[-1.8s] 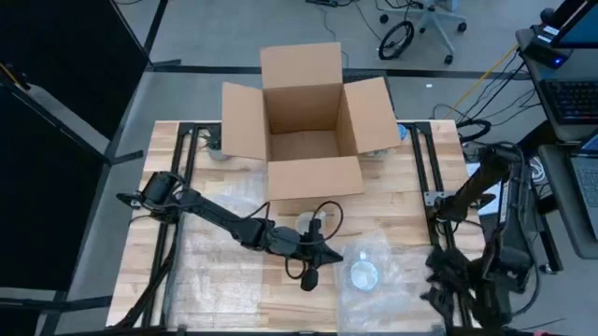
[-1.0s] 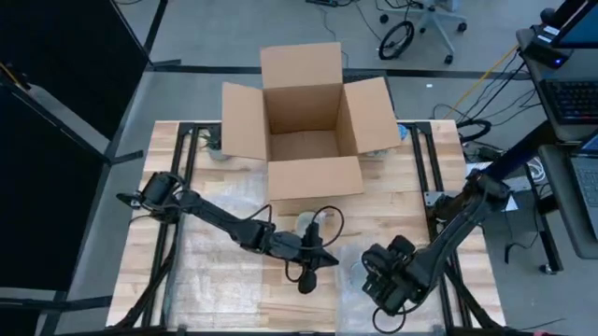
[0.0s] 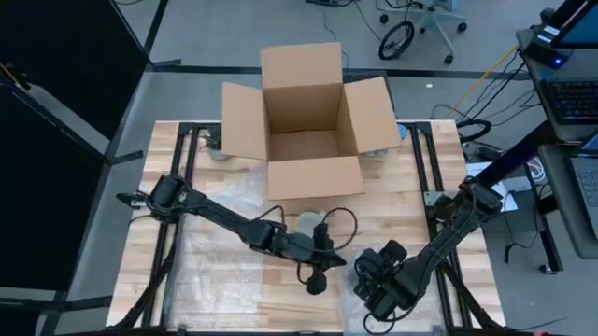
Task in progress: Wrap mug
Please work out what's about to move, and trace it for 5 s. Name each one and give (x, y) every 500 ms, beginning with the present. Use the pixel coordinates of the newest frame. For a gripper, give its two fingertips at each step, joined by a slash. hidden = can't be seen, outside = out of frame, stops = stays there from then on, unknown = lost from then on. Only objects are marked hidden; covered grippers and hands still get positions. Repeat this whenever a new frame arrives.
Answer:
clear bubble wrap sheet: (383, 287) (383, 288) (382, 289) (382, 289) (380, 290) (378, 290) (375, 290) stops
left gripper: (347, 261)/(346, 264) (352, 267)/(351, 270) (358, 273)/(357, 276) stops
right gripper: (359, 266)/(358, 271) (360, 265)/(359, 269) (362, 265)/(361, 268) (363, 265)/(362, 268) (363, 269)/(363, 272) (364, 272)/(363, 275) (360, 273)/(359, 276) (357, 273)/(357, 276) (362, 271)/(361, 276) (372, 268)/(371, 281) (366, 269)/(363, 283)

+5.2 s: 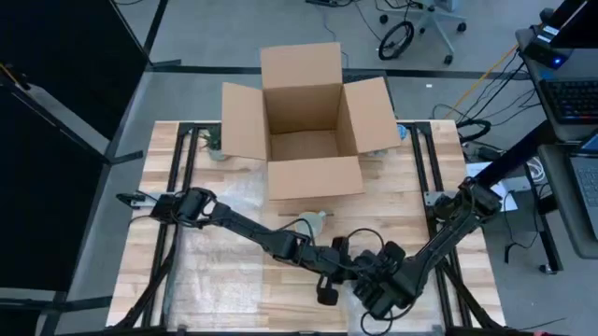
right gripper: (359, 271)/(356, 283) (358, 273)/(357, 279) (358, 273)/(357, 279) (369, 272)/(368, 281) (390, 268)/(388, 283) (385, 269)/(382, 284) (364, 271)/(361, 284) (361, 274)/(359, 282) (362, 275)/(361, 281) (370, 277)/(369, 285) (389, 281)/(390, 294)

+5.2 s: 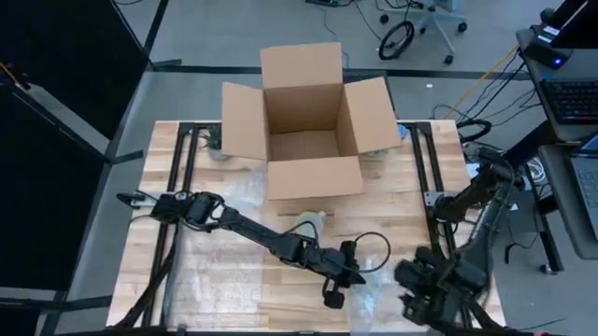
right gripper: (397, 283)/(399, 298) (418, 301)/(418, 314) (411, 297)/(411, 312) (409, 299)/(409, 310) (406, 301)/(406, 309) (386, 293)/(385, 296) (377, 286)/(377, 288) (381, 286)/(379, 293) (384, 287)/(381, 298) (395, 290)/(392, 303) (416, 295)/(417, 308)

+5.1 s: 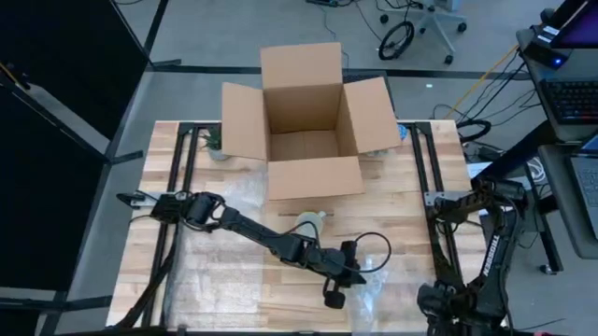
red and white patterned mug: (367, 276) (367, 276) (367, 276) (367, 276) (368, 276) (372, 275) (376, 275) (377, 273) (378, 270) stops
clear bubble wrap sheet: (367, 292) (367, 292) (367, 292) (367, 292) (372, 294) (374, 295) (377, 296) (378, 296) (381, 296) (386, 294) (390, 292)
left gripper: (366, 282)/(364, 285) (366, 282)/(364, 285) (366, 282)/(364, 285) (365, 280)/(363, 284) (362, 273)/(358, 283) (364, 274)/(361, 282) (366, 276)/(364, 280) (360, 262)/(357, 271) (360, 252)/(356, 266) (370, 264)/(367, 273) (376, 275)/(374, 278)
right gripper: (420, 296)/(421, 309) (415, 300)/(415, 312) (406, 294)/(404, 302) (392, 286)/(389, 290) (371, 279)/(369, 282) (375, 284)/(373, 287) (379, 288)/(378, 291) (381, 289)/(380, 292) (384, 287)/(383, 290) stops

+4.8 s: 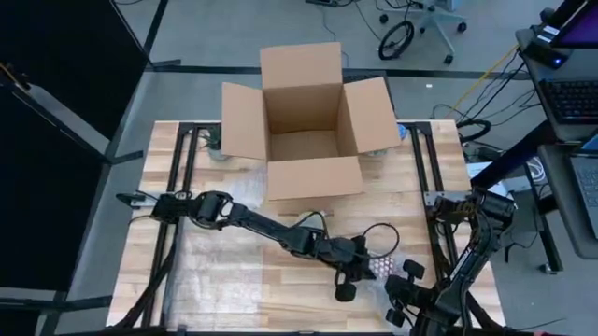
red and white patterned mug: (380, 267) (378, 265) (378, 265) (377, 265) (371, 264) (371, 262) (359, 266) (358, 269) (358, 273) stops
clear bubble wrap sheet: (389, 293) (392, 291) (394, 291) (393, 291) (389, 290) (384, 290) (373, 293) stops
left gripper: (377, 276)/(375, 279) (375, 273)/(373, 275) (375, 273)/(373, 276) (364, 252)/(363, 267) (363, 259)/(359, 276) (363, 249)/(357, 270) (358, 256)/(351, 276) (360, 258)/(353, 278) (362, 261)/(354, 281) stops
right gripper: (387, 285)/(386, 287) (389, 284)/(388, 288) (396, 265)/(392, 276) (399, 261)/(390, 275) (395, 259)/(383, 273) (389, 264)/(371, 277) (371, 264)/(356, 283) (371, 266)/(361, 285) (372, 267)/(365, 288) (372, 269)/(370, 290) (378, 273)/(376, 293)

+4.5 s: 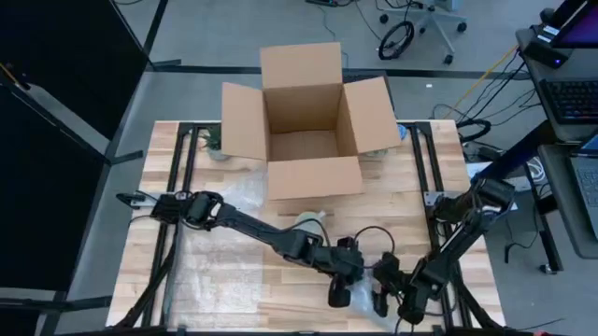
clear bubble wrap sheet: (371, 295) (372, 297) (373, 298) (376, 297) (379, 294) (383, 291) (383, 292) (380, 293) (376, 291) stops
right gripper: (372, 269)/(370, 290) (378, 273)/(376, 293) (385, 276)/(382, 296) (390, 276)/(391, 292) (395, 274)/(401, 287) (409, 272)/(410, 283) (407, 274)/(404, 286) (399, 279)/(395, 293) (396, 281)/(395, 293) (400, 273)/(401, 286) (405, 265)/(406, 278)

